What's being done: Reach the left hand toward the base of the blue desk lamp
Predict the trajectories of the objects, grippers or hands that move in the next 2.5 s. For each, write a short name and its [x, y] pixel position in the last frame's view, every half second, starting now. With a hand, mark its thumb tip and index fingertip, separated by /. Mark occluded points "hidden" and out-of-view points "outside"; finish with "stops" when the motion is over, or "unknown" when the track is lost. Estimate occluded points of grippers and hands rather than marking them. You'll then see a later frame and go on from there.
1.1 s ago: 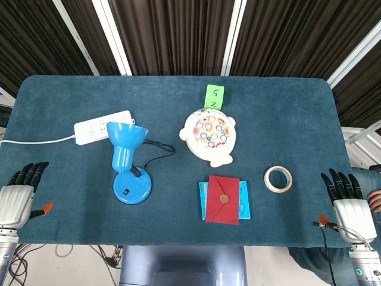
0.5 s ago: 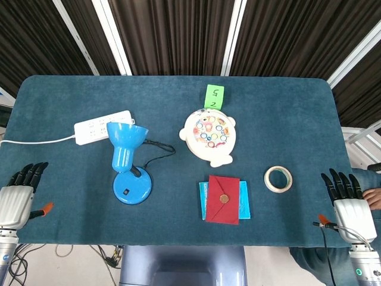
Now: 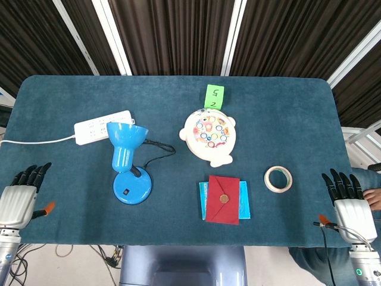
left robot hand: [54, 203]/[51, 163] [79, 197]/[89, 178] [105, 207]/[117, 190] [110, 207]/[122, 188] [112, 209]/[126, 190] [113, 209]/[127, 191]

